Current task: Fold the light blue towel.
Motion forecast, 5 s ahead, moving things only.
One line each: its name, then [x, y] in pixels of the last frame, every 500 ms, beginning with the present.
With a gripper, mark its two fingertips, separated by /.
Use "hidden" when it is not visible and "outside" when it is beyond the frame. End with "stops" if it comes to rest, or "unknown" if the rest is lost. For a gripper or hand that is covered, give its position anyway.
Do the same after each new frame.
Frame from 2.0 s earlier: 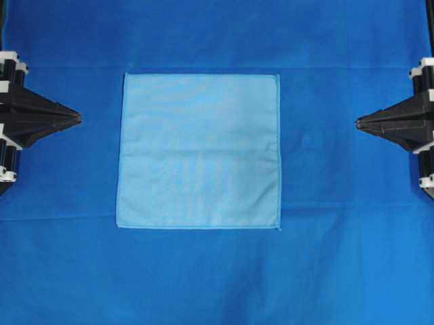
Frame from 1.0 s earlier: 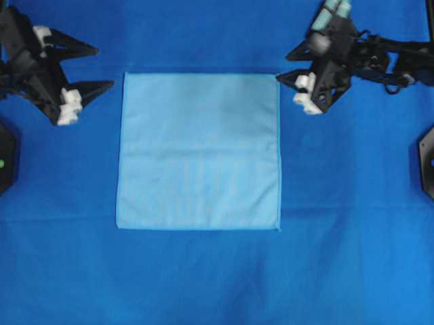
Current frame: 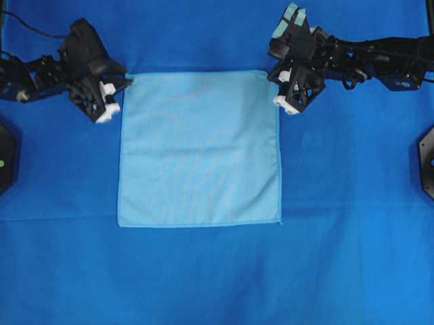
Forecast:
light blue towel: [200, 149] [201, 148] [201, 148] [201, 166] [201, 182] [200, 187] stops
robot's left gripper: [124, 72]/[131, 86] [127, 80]/[129, 86] [126, 72]/[128, 77] [124, 115]/[125, 121] [121, 188]/[120, 194] [122, 218]/[121, 224] [129, 212]/[126, 231] [130, 176]/[126, 211] [135, 146]/[135, 179] [133, 138]/[134, 169] [133, 148]/[133, 159]
robot's right gripper: [268, 80]/[274, 69] [269, 79]/[274, 69] [270, 76]/[276, 65] [268, 110]/[273, 99] [273, 179]/[276, 166] [276, 205]/[278, 192] [271, 215]/[276, 185] [267, 194]/[275, 157] [266, 160]/[277, 126] [267, 154]/[279, 122] [269, 151]/[275, 136]

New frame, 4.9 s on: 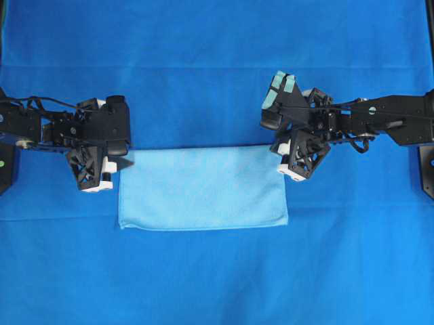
light blue towel: [202, 188] [202, 186] [204, 171] [208, 156] [212, 147] [223, 135] [238, 140] [286, 146] [295, 146] [284, 146] [266, 148]
robot's left gripper: [132, 143]/[133, 164] [131, 152]/[131, 157] [132, 143]/[132, 148] [126, 136]/[126, 142] [136, 155]/[136, 161] [192, 200]/[191, 206] [240, 221]/[238, 228] [288, 222]/[286, 229] [318, 223]/[316, 230] [258, 216]/[257, 222] [232, 215]/[230, 221]
robot's right gripper: [267, 156]/[276, 130] [270, 149]/[274, 138] [277, 136]/[281, 125] [281, 131]/[285, 119] [273, 109]/[278, 98] [242, 63]/[248, 51] [227, 49]/[233, 36] [278, 49]/[284, 37] [297, 55]/[303, 43] [251, 56]/[257, 45] [231, 58]/[236, 47]

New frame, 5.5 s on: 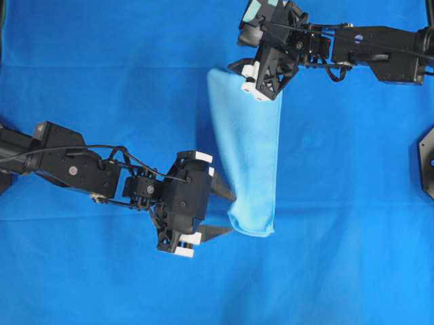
light blue towel: [249, 149] [243, 151] [237, 154] [237, 154] [237, 154] [237, 154] [237, 152] [236, 152] [235, 147] [237, 138] [233, 152]
robot's left gripper: [238, 199]/[232, 232] [216, 185]/[206, 232] [157, 148]/[146, 199] [114, 115]/[109, 164] [115, 111]/[111, 159] [169, 75]/[174, 117] [205, 65]/[214, 99] [206, 64]/[216, 93] [210, 77]/[212, 83] [214, 63]/[216, 69] [204, 79]/[206, 86]
robot's right gripper: [224, 72]/[239, 35] [235, 81]/[249, 44] [285, 107]/[296, 65] [316, 134]/[321, 91] [315, 134]/[321, 92] [287, 97]/[302, 61] [270, 92]/[286, 62] [264, 90]/[280, 62] [268, 81]/[273, 70] [274, 67]/[280, 56] [268, 88]/[273, 76]

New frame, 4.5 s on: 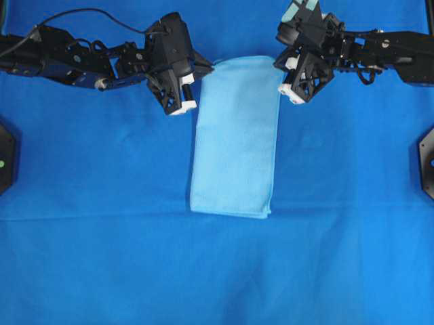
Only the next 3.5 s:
light blue towel: [237, 137] [233, 152] [231, 170] [231, 175] stops
robot's left gripper: [214, 63]/[215, 69] [204, 82]/[205, 89] [199, 155]/[198, 162] [199, 191]/[198, 198] [202, 190]/[199, 204] [200, 175]/[193, 211] [152, 164]/[144, 202] [86, 139]/[78, 179]
robot's right gripper: [274, 66]/[280, 55] [267, 91]/[273, 79] [270, 158]/[274, 145] [272, 183]/[275, 170] [264, 192]/[268, 174] [263, 212]/[269, 175] [303, 204]/[304, 162] [358, 165]/[359, 123]

